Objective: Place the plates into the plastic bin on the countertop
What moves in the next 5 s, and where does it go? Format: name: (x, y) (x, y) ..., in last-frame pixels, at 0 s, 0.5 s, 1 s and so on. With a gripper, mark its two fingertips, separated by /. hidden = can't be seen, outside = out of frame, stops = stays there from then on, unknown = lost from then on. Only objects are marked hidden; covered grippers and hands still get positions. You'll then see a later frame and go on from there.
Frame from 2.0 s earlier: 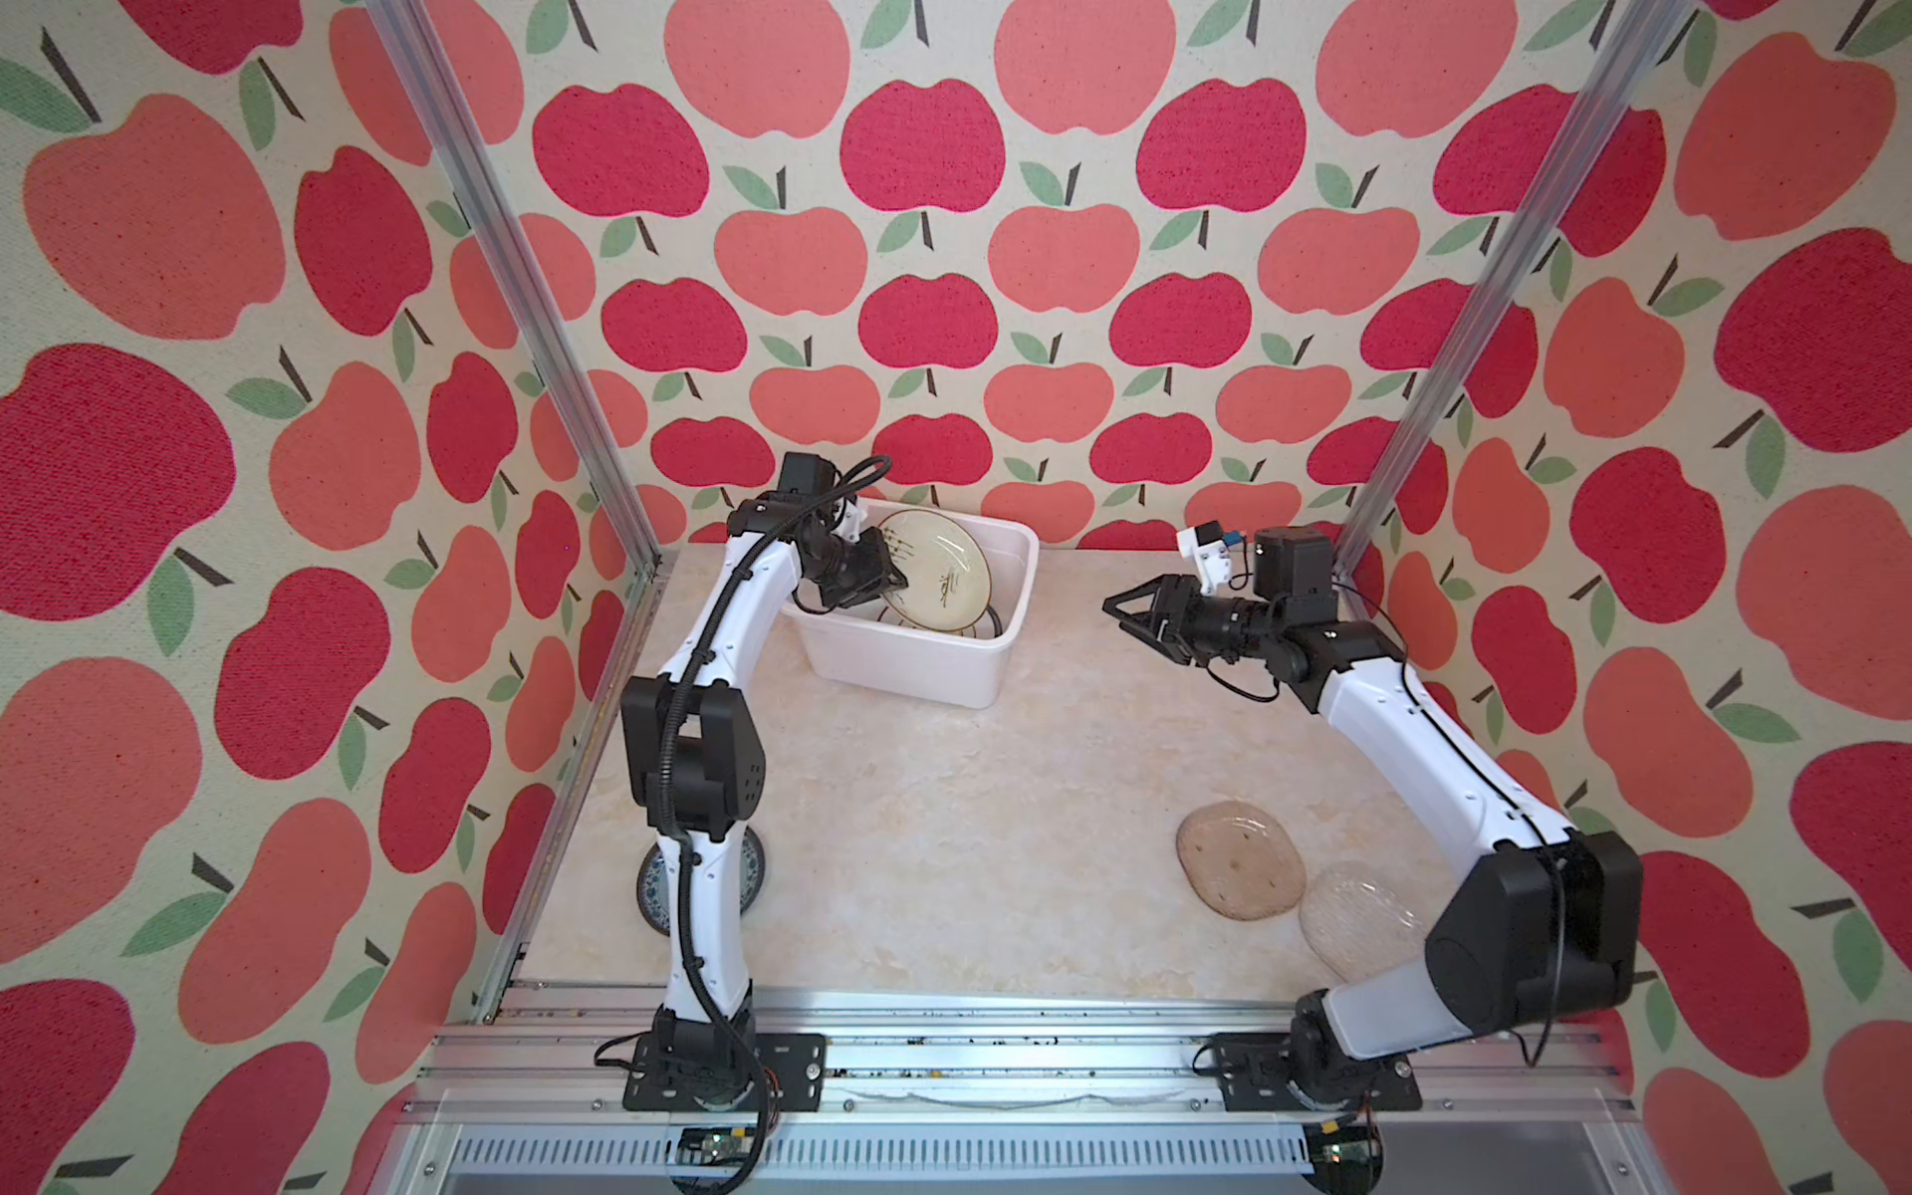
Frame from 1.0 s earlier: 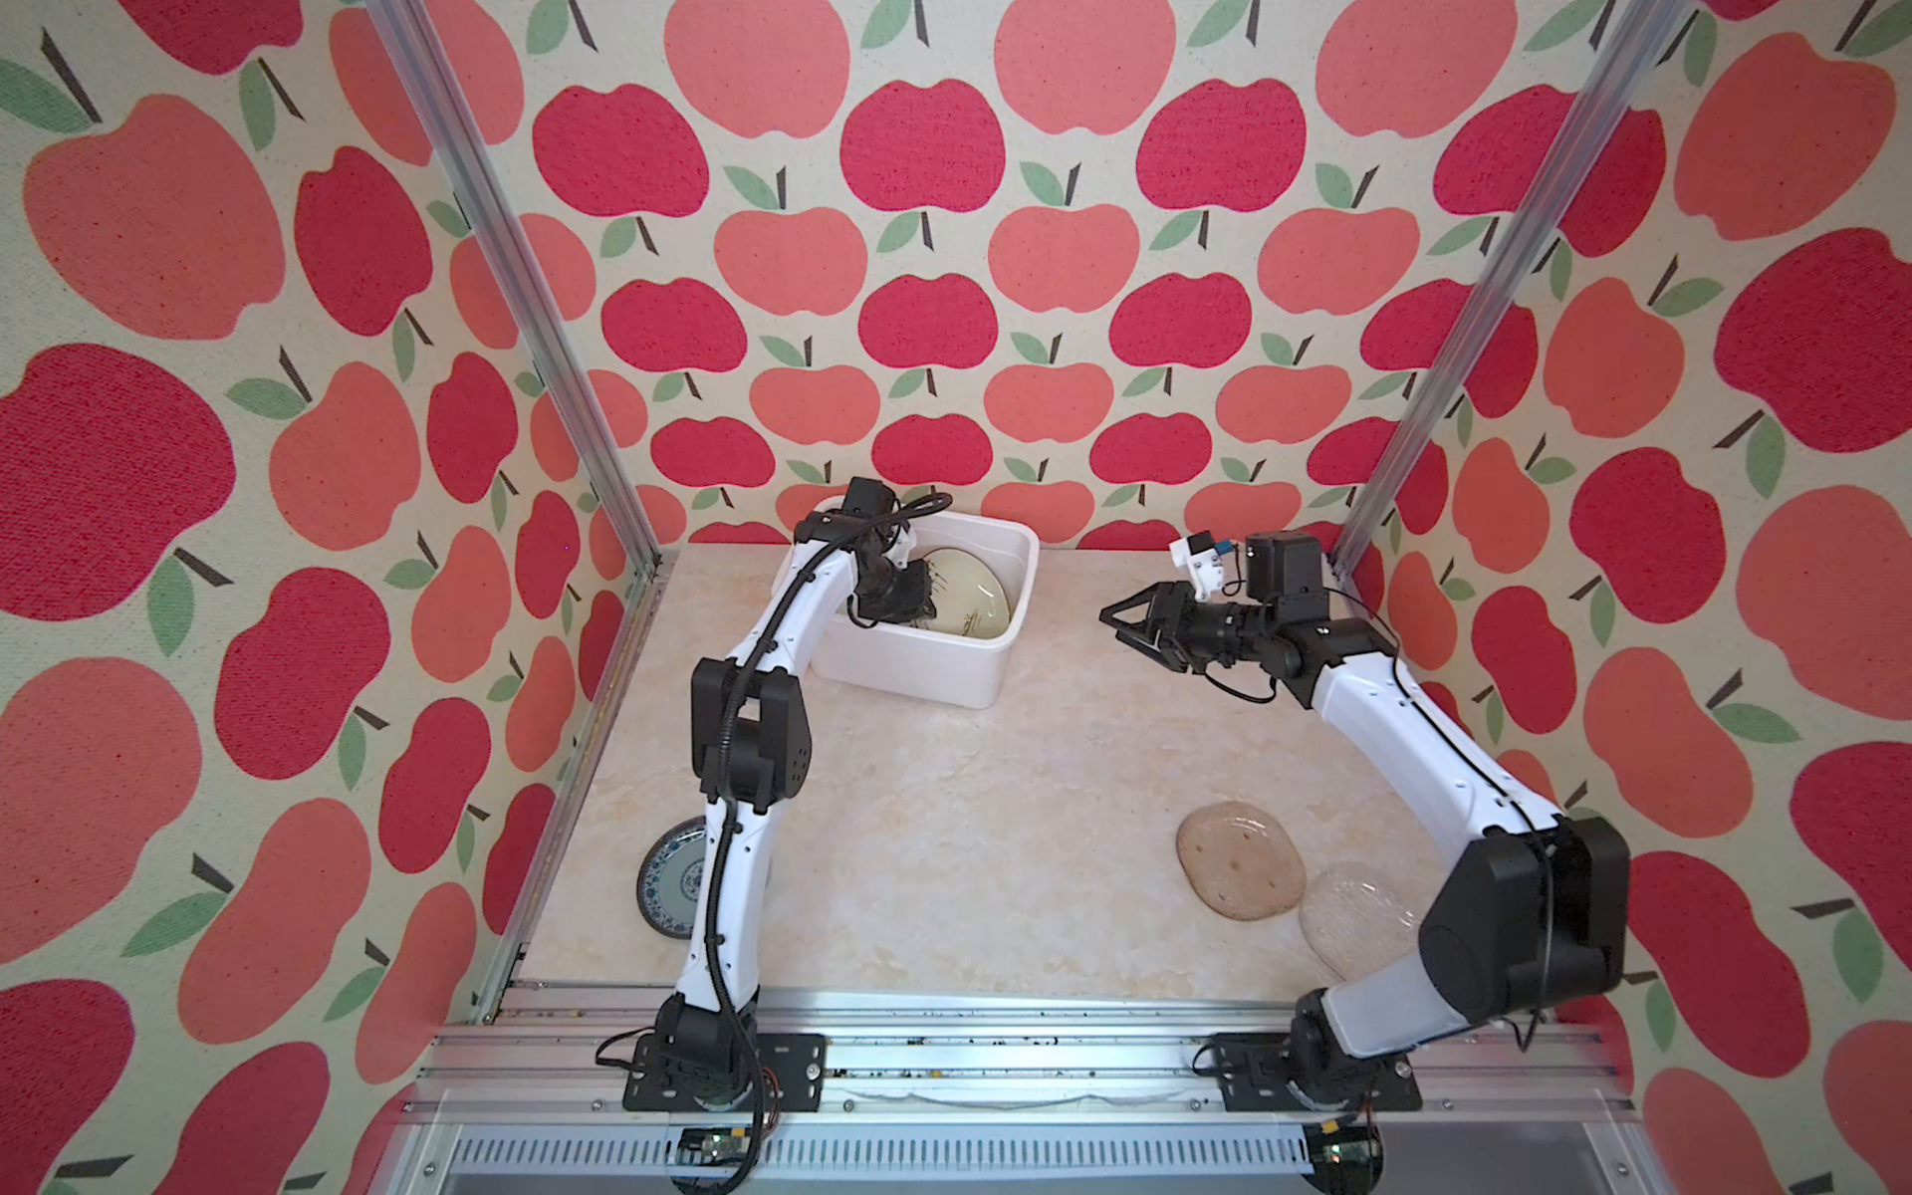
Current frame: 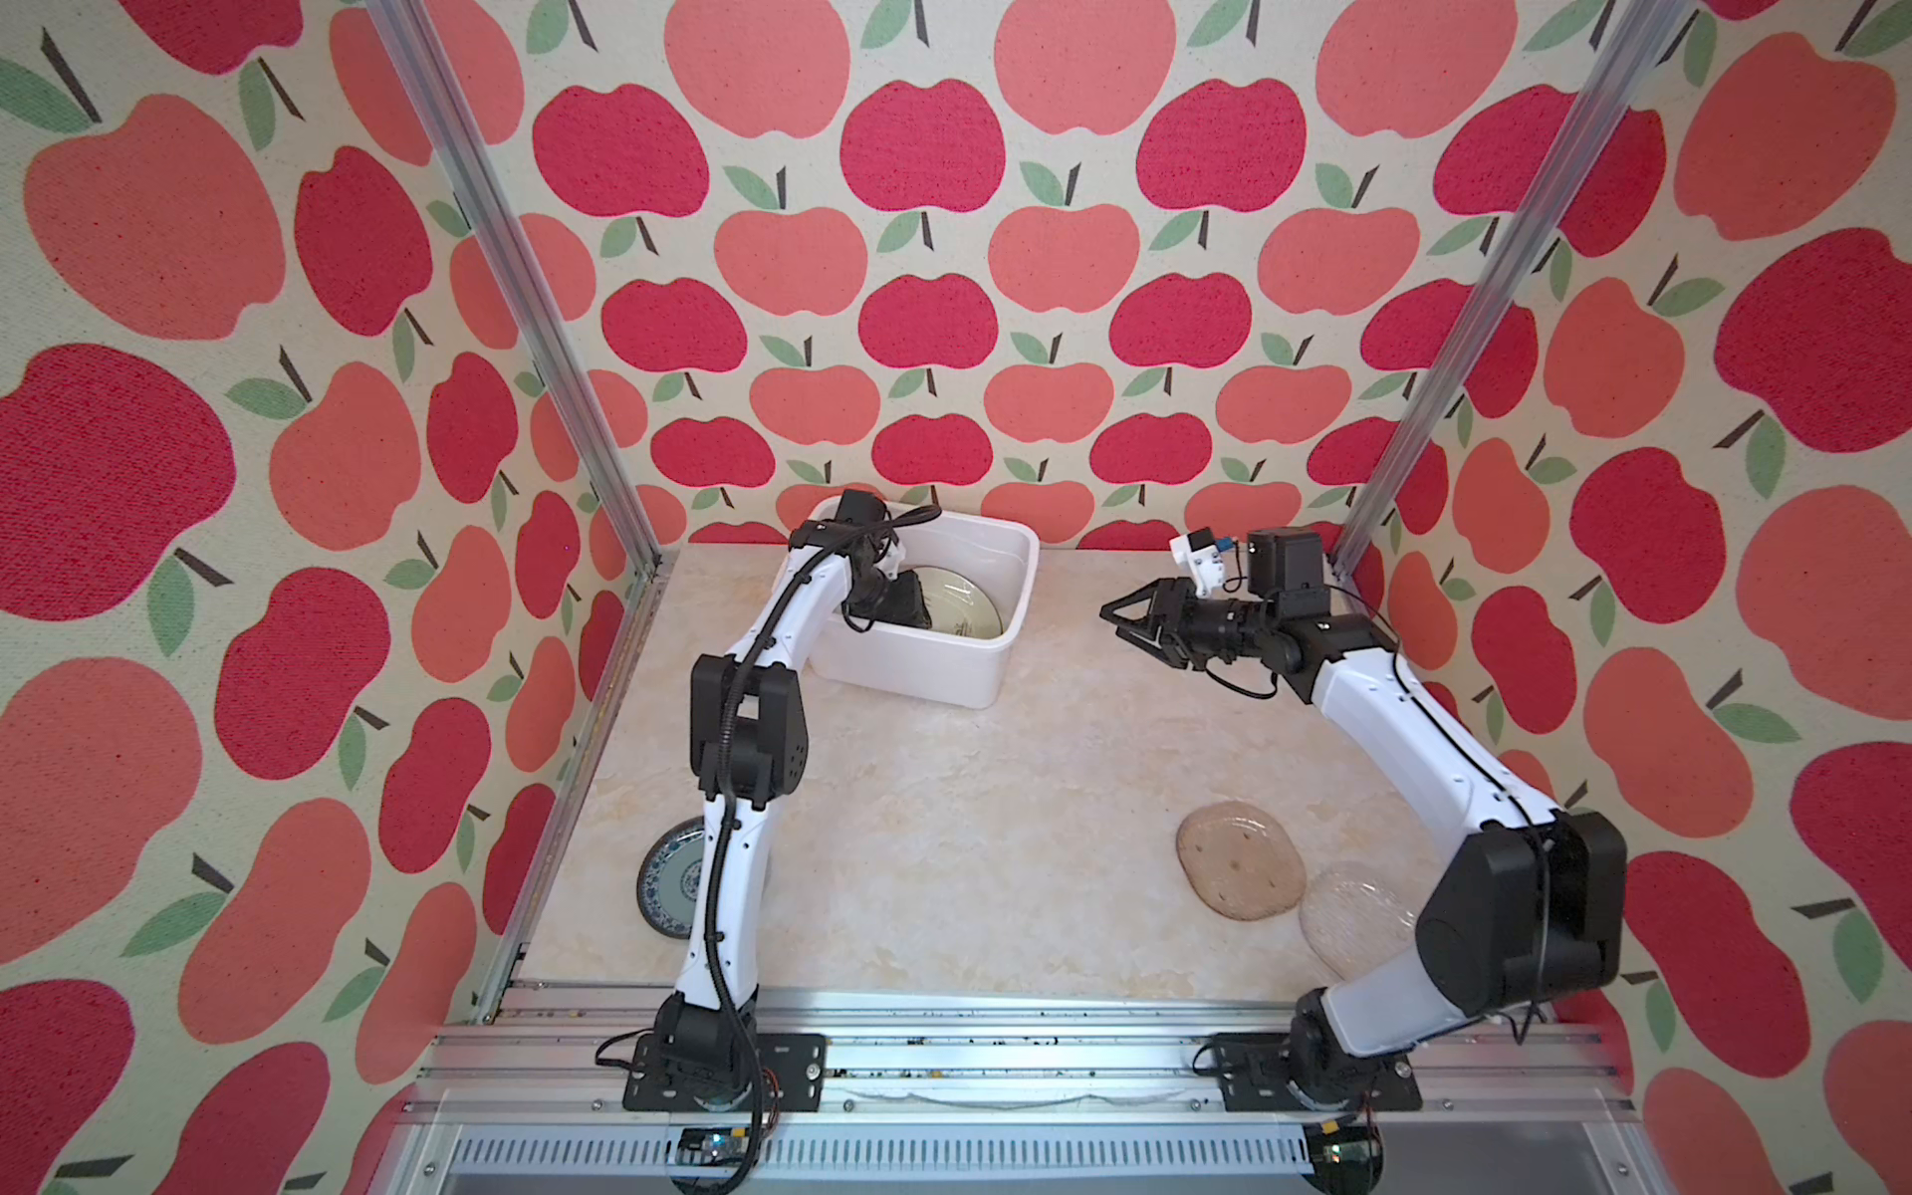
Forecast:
blue patterned plate: (699, 875) (699, 875) (699, 875) (699, 875) (699, 875) (699, 875) (699, 875) (701, 872) (704, 867) (743, 817) (783, 773)
left gripper: (926, 615)/(923, 627) (931, 619)/(928, 630) (935, 621)/(932, 630) (918, 578)/(915, 616) (823, 503)/(830, 557) (752, 613)/(750, 665) (690, 771)/(675, 816) (705, 824)/(684, 869) (705, 842)/(689, 874) (722, 811)/(716, 831) (745, 777)/(745, 789)
right gripper: (1099, 606)/(1117, 630) (1099, 606)/(1117, 630) (1099, 606)/(1117, 630) (1102, 609)/(1117, 633) (1095, 583)/(1110, 605) (1077, 591)/(1094, 613) (1058, 609)/(1075, 633) (1065, 595)/(1081, 617) (1071, 580)/(1086, 601) (1078, 580)/(1092, 599) (1084, 592)/(1099, 610)

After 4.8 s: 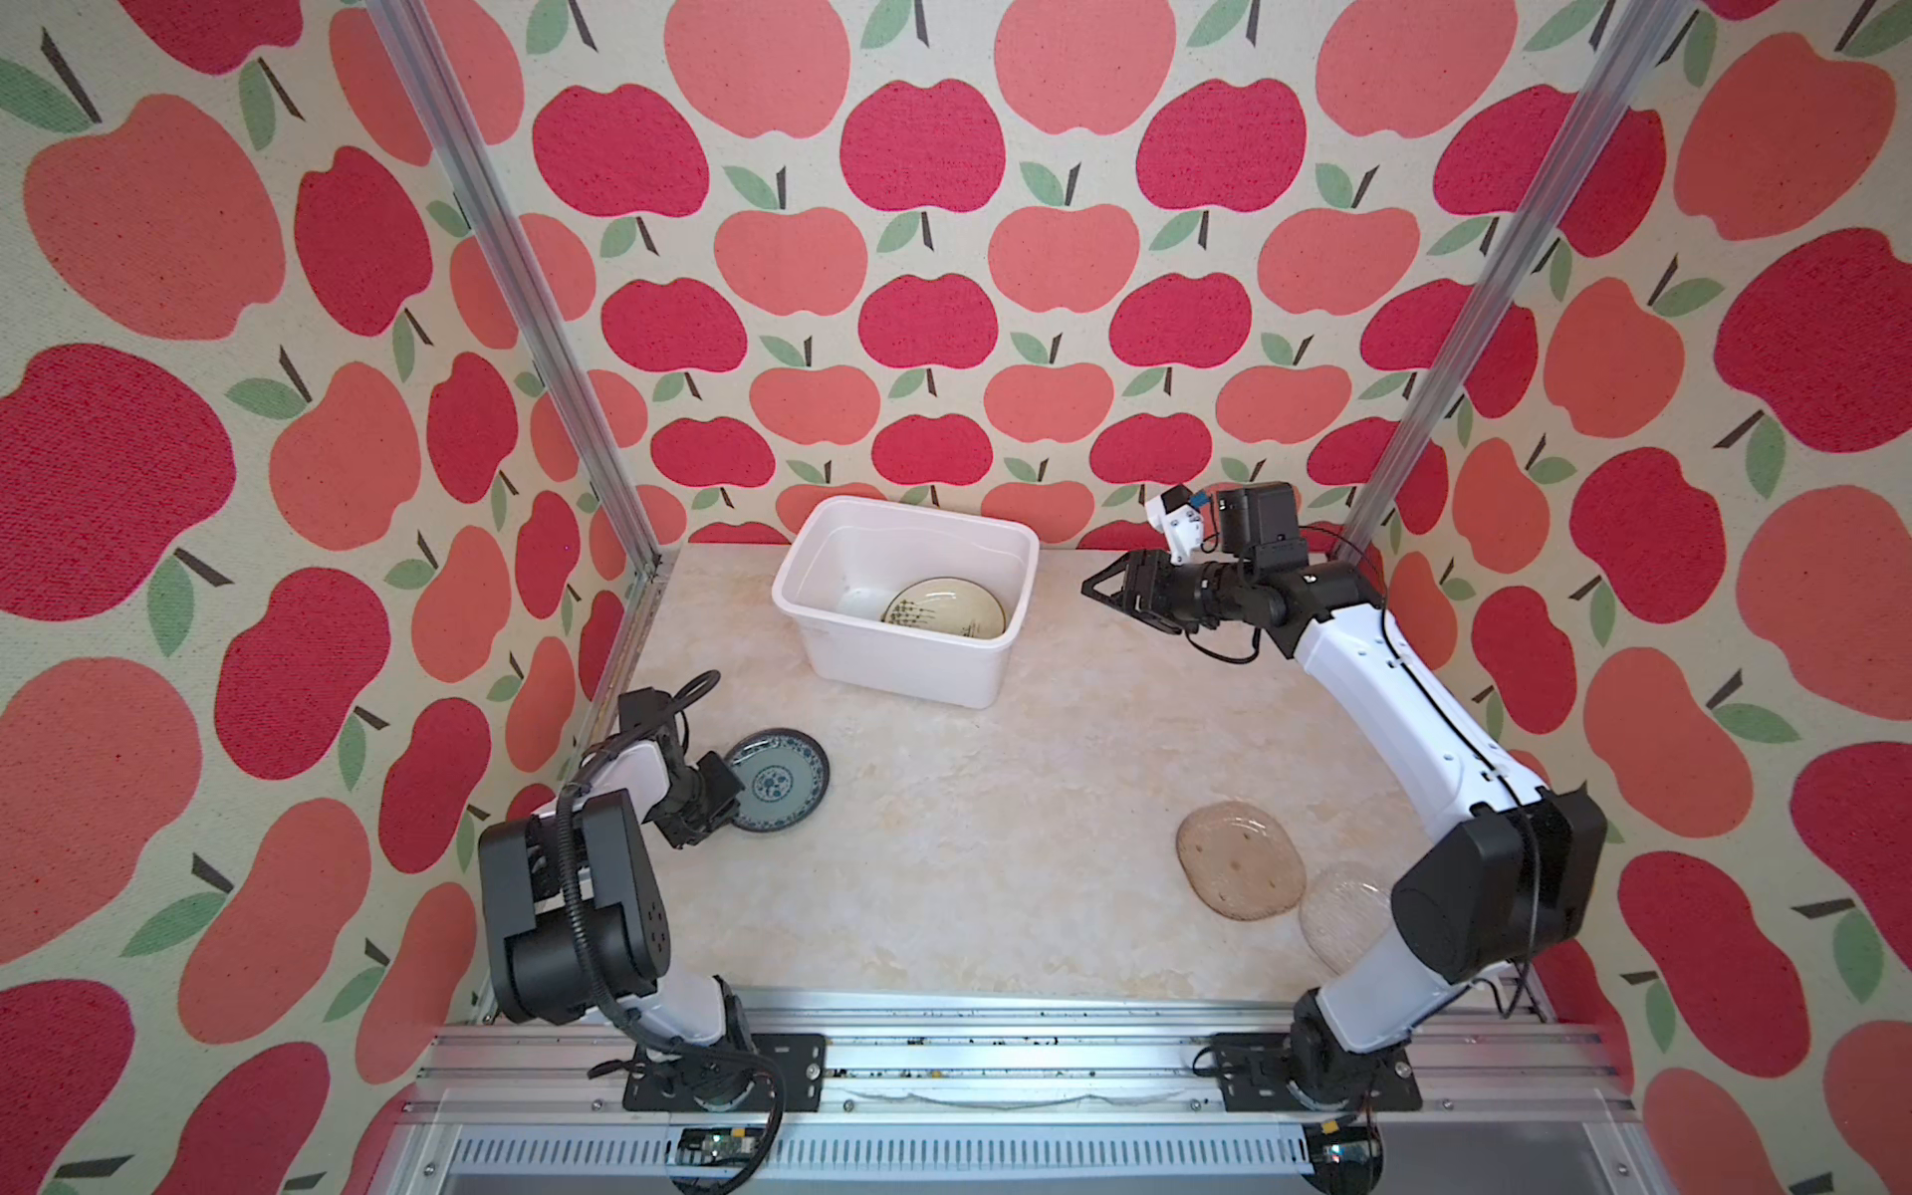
blue patterned plate: (771, 780) (801, 762) (838, 762) (878, 762) (917, 759) (927, 747) (933, 747) (936, 746) stops
left gripper: (735, 786)/(735, 798) (759, 765)/(759, 777) (791, 766)/(791, 777) (827, 768)/(827, 777) (863, 767)/(863, 776) (873, 753)/(873, 762) (879, 755)/(879, 764) (883, 754)/(883, 763) (887, 750)/(887, 759) (890, 747)/(887, 760) (898, 739)/(887, 762)
right gripper: (1081, 583)/(1096, 600) (1087, 606)/(1102, 624) (1054, 648)/(1069, 669) (1019, 691)/(1032, 716) (994, 724)/(1003, 750) (991, 736)/(1000, 760) (1002, 727)/(1011, 753) (998, 716)/(1007, 741) (990, 715)/(997, 736) (993, 732)/(996, 743) (995, 748)/(998, 757)

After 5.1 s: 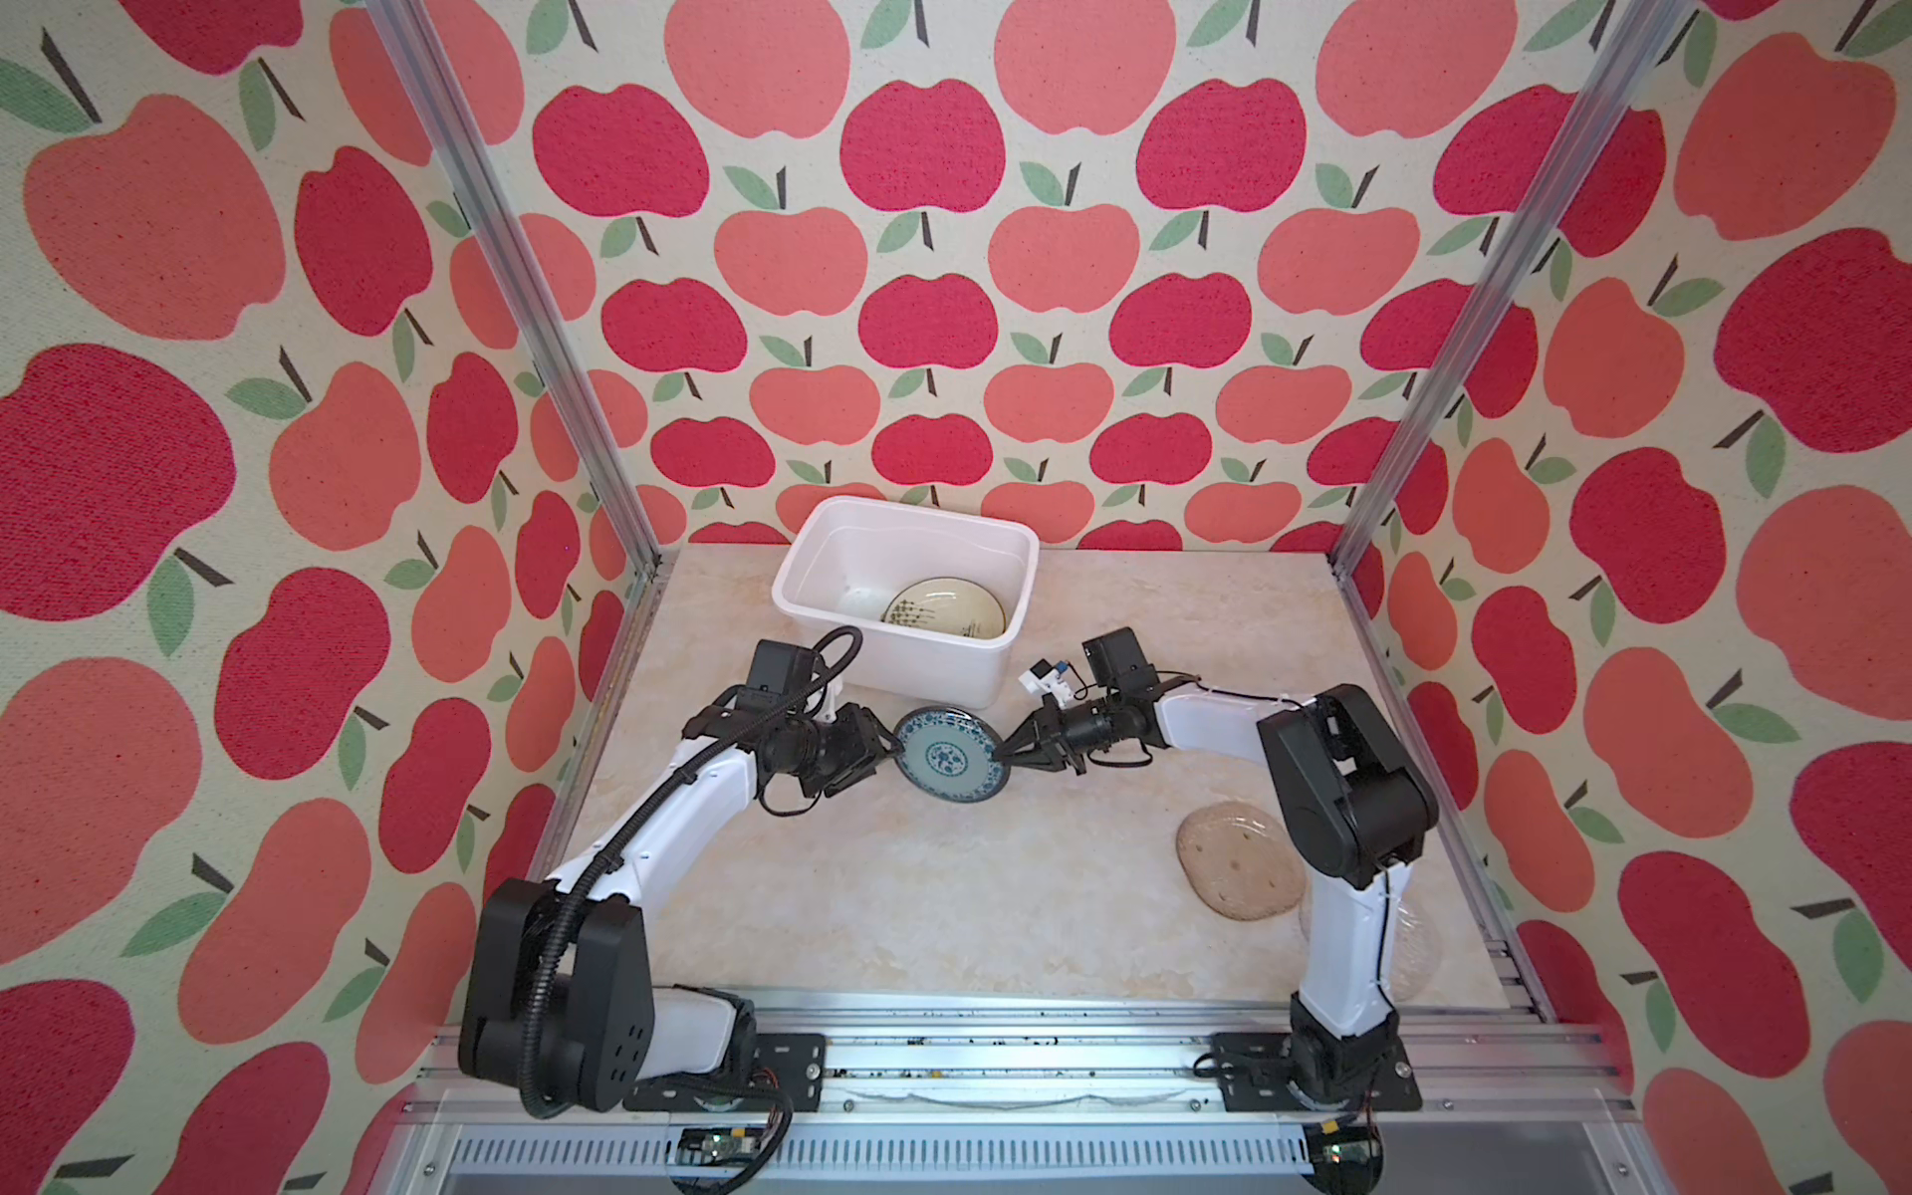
blue patterned plate: (950, 753) (953, 762) (953, 759) (949, 727) (931, 618) (914, 561) (928, 573) (940, 601) (943, 616) stops
left gripper: (899, 738)/(887, 762) (911, 750)/(905, 768) (914, 752)/(910, 768) (911, 718)/(909, 730) (891, 609)/(891, 621) (878, 552)/(878, 564) (896, 559)/(896, 571) (910, 577)/(910, 589) (911, 567)/(917, 593) (916, 541)/(925, 576) (917, 529)/(927, 565)
right gripper: (995, 750)/(998, 759) (998, 753)/(1001, 762) (998, 753)/(1001, 762) (1037, 715)/(1052, 735) (1124, 669)/(1138, 686) (1145, 674)/(1157, 689) (1146, 683)/(1159, 698) (1146, 678)/(1162, 694) (1155, 674)/(1177, 692) (1204, 705)/(1242, 731) (1246, 738)/(1299, 770)

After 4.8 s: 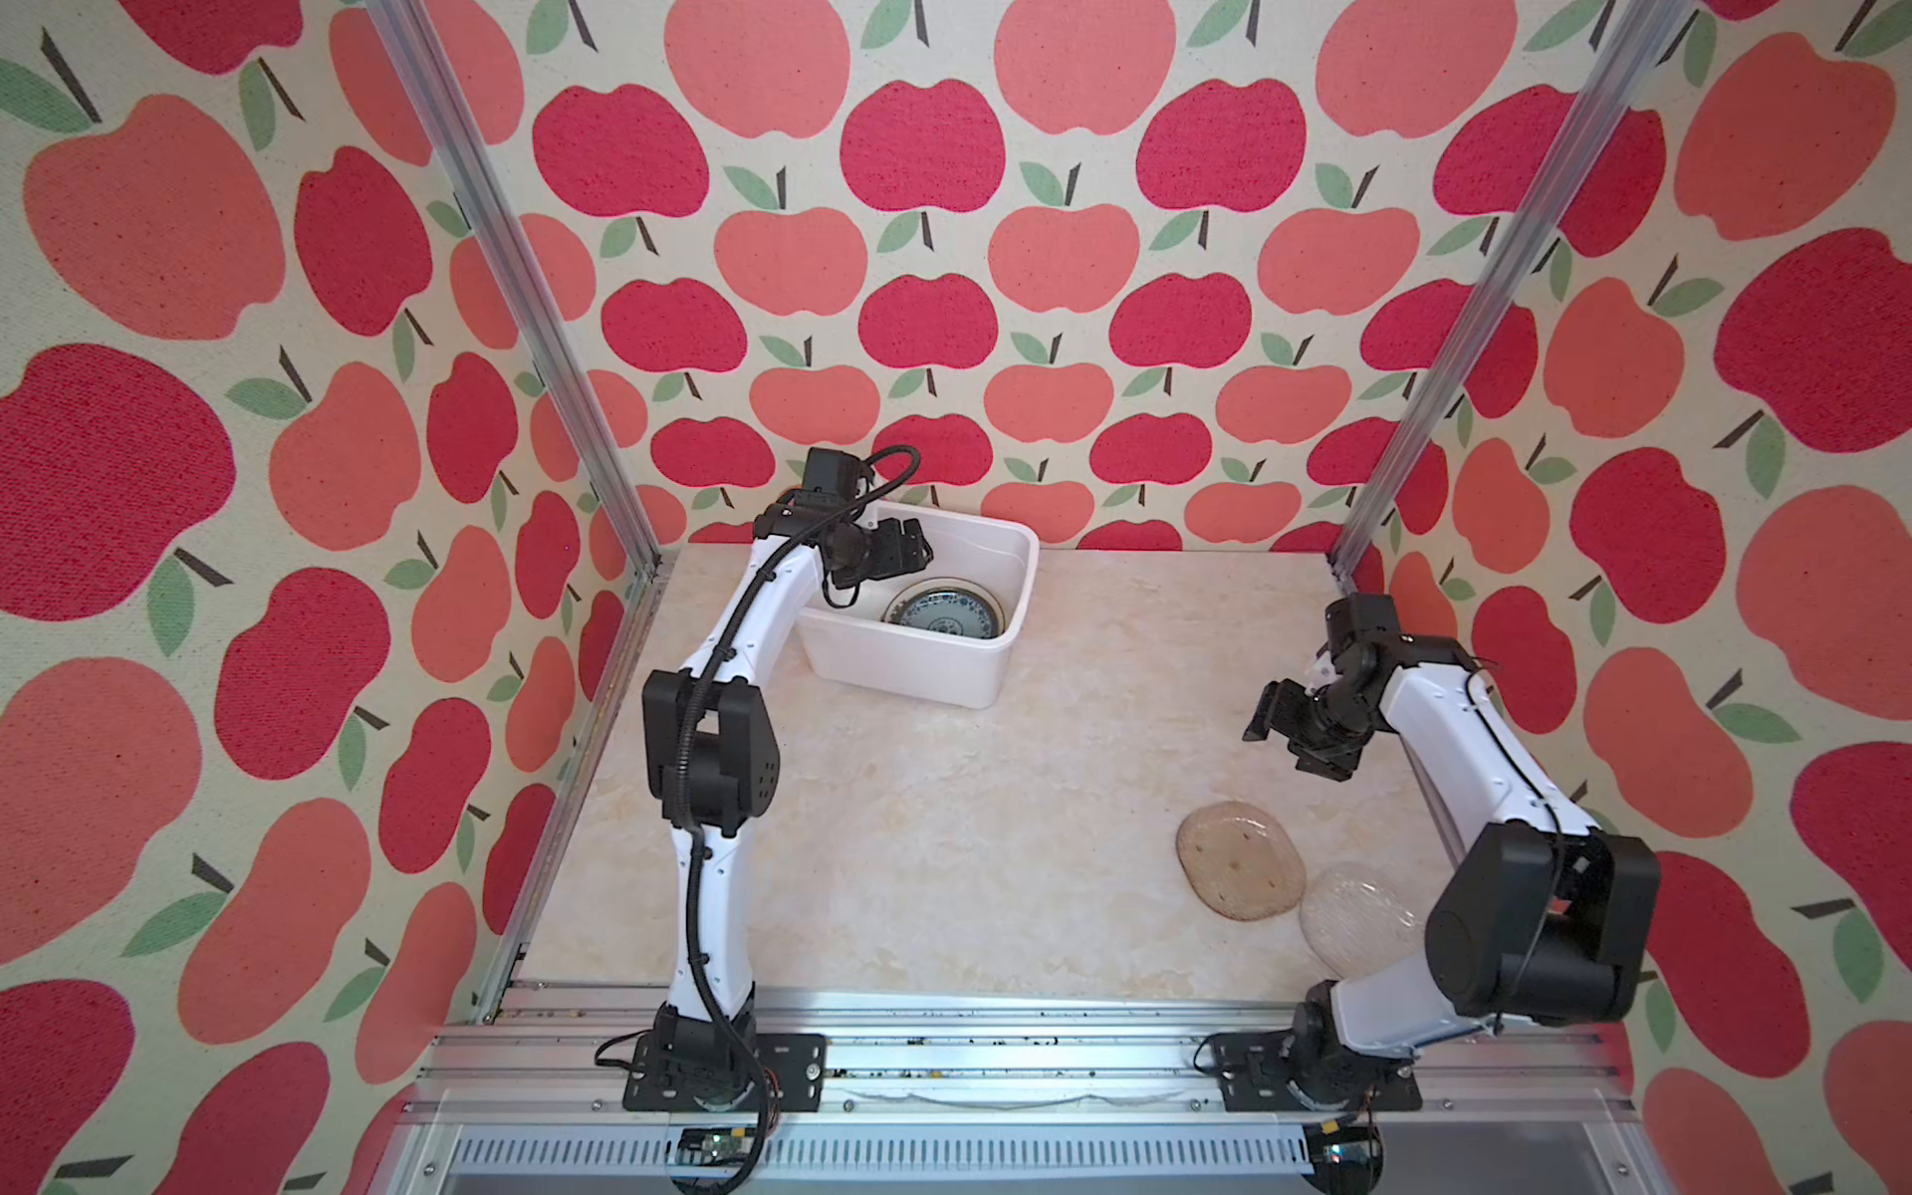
brown translucent plate: (1240, 860) (1240, 860) (1240, 860) (1231, 863) (1199, 867) (1153, 852) (1136, 805) (1118, 712) (1075, 642) stops
left gripper: (920, 526)/(929, 562) (911, 535)/(923, 571) (911, 505)/(929, 544) (883, 479)/(908, 525) (851, 491)/(872, 542) (824, 513)/(833, 566) (852, 545)/(848, 590) (911, 562)/(906, 600) (990, 591)/(987, 624) (1001, 597)/(995, 630) (1006, 590)/(998, 628)
right gripper: (1246, 732)/(1297, 765) (1246, 750)/(1303, 780) (1243, 780)/(1306, 804) (1239, 820)/(1293, 842) (1221, 838)/(1255, 856) (1196, 845)/(1207, 857) (1185, 809)/(1191, 821) (1169, 718)/(1175, 727) (1126, 648)/(1132, 657) stops

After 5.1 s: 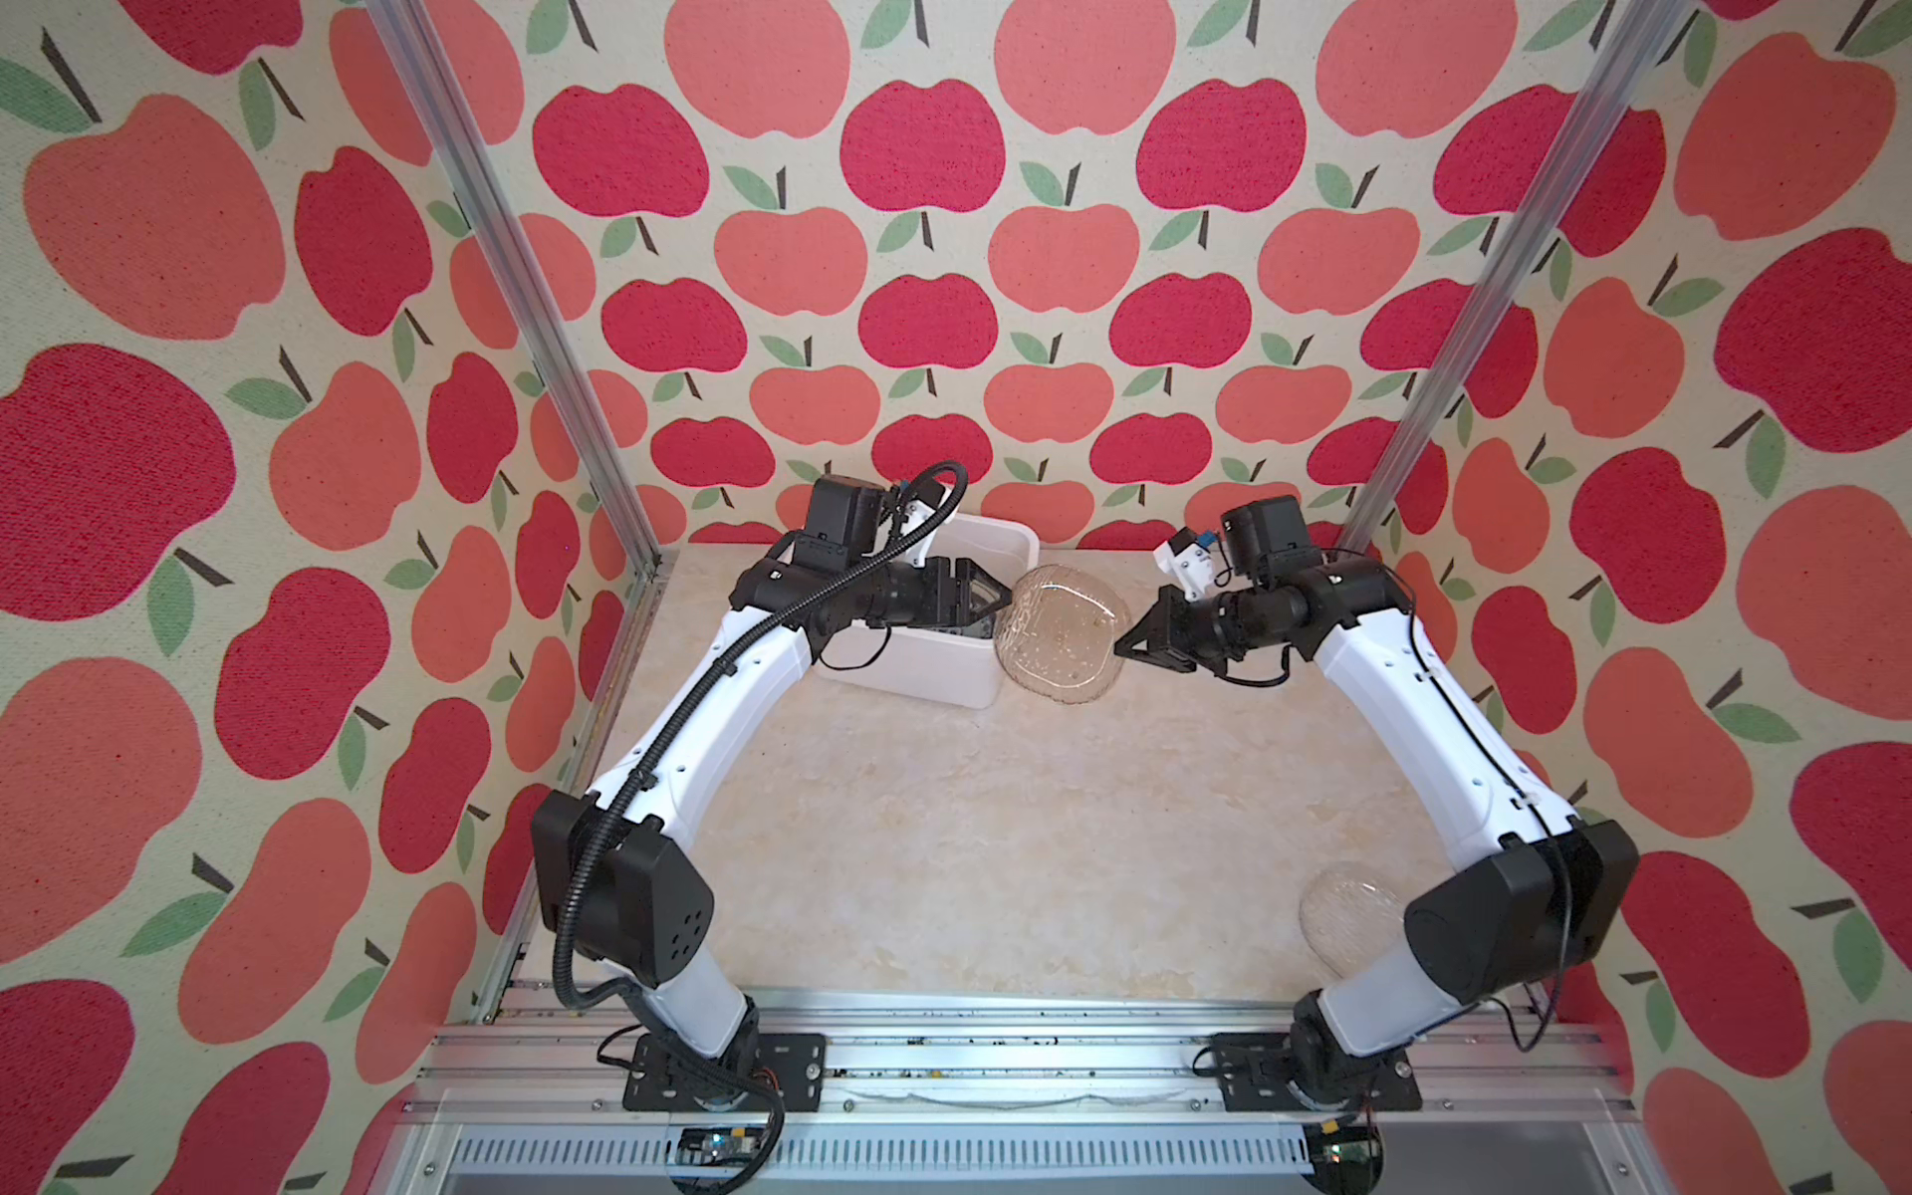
brown translucent plate: (1064, 633) (1058, 631) (1049, 628) (976, 524) (944, 545) (940, 580) (944, 608) stops
left gripper: (1007, 589)/(998, 627) (1018, 608)/(1015, 625) (1002, 609)/(1002, 622) (931, 518)/(931, 530) (911, 530)/(911, 542) (910, 548)/(909, 565) (914, 555)/(911, 581) (911, 545)/(914, 588) (942, 544)/(942, 589) (941, 480)/(941, 533) (947, 481)/(947, 534)
right gripper: (1114, 645)/(1120, 654) (1109, 643)/(1115, 651) (1100, 631)/(1114, 651) (1155, 639)/(1181, 660) (1180, 673)/(1210, 690) (1180, 679)/(1210, 697) (1175, 681)/(1204, 699) (1199, 670)/(1237, 694) (1285, 744)/(1359, 793) (1355, 819)/(1430, 904) (1323, 838)/(1387, 922)

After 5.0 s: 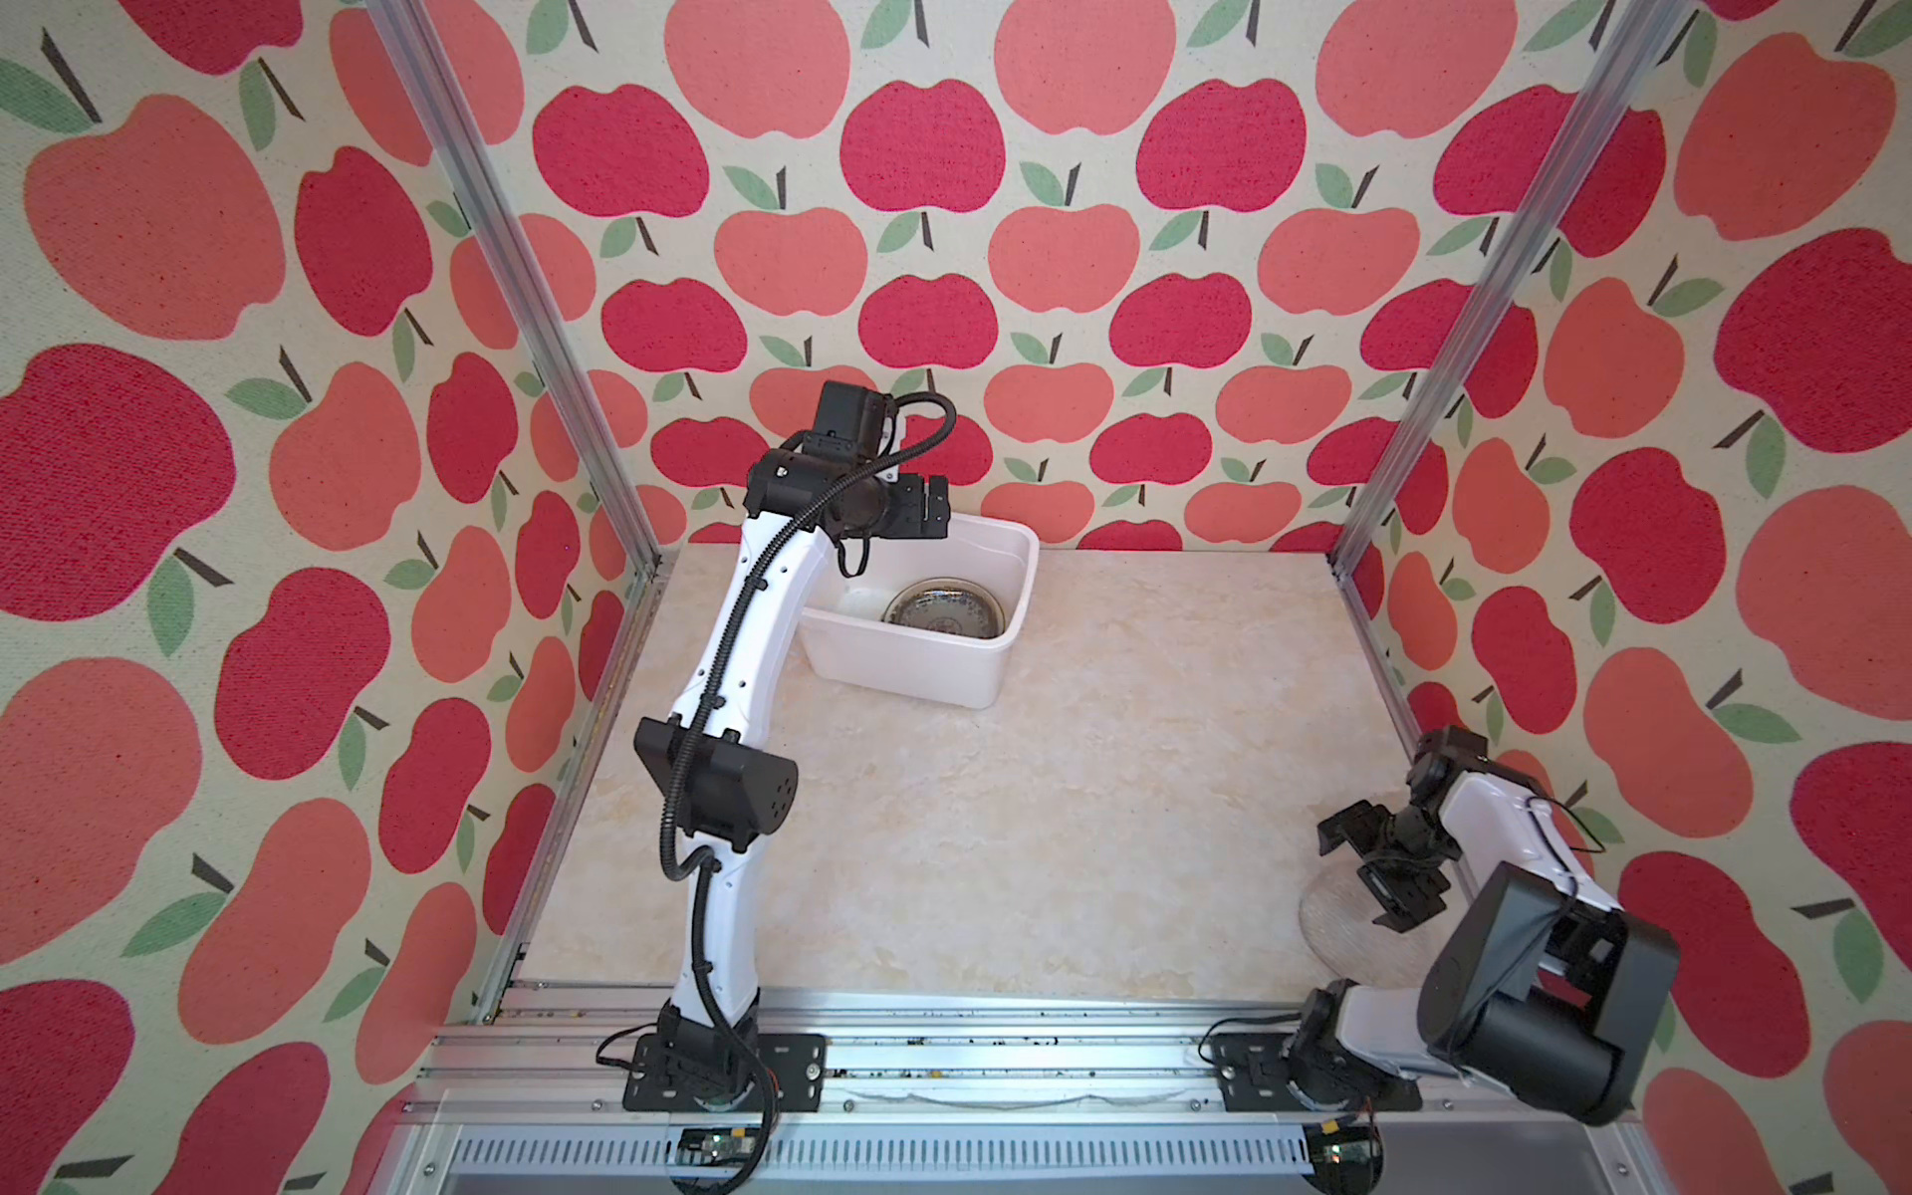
clear plate: (1365, 923) (1365, 923) (1323, 871) (1181, 799) (1105, 771) (1097, 766) (1089, 757) (1093, 715) (1079, 618) (1056, 574) (1040, 577)
left gripper: (947, 481)/(947, 535) (917, 538)/(914, 595) (897, 543)/(894, 602) (893, 551)/(890, 611) (863, 552)/(858, 606) (876, 556)/(868, 603) (933, 566)/(921, 608) (953, 554)/(943, 592) (986, 542)/(975, 574) (1004, 547)/(997, 569) (998, 562)/(995, 574)
right gripper: (1320, 839)/(1383, 923) (1314, 860)/(1347, 905) (1267, 808)/(1298, 833) (1122, 770)/(1148, 779) (1087, 739)/(1113, 746) (1119, 740)/(1140, 749) (1128, 763)/(1139, 772) (1136, 726)/(1144, 735) (1119, 642)/(1125, 651) (1094, 607)/(1101, 616) (1081, 609)/(1090, 618)

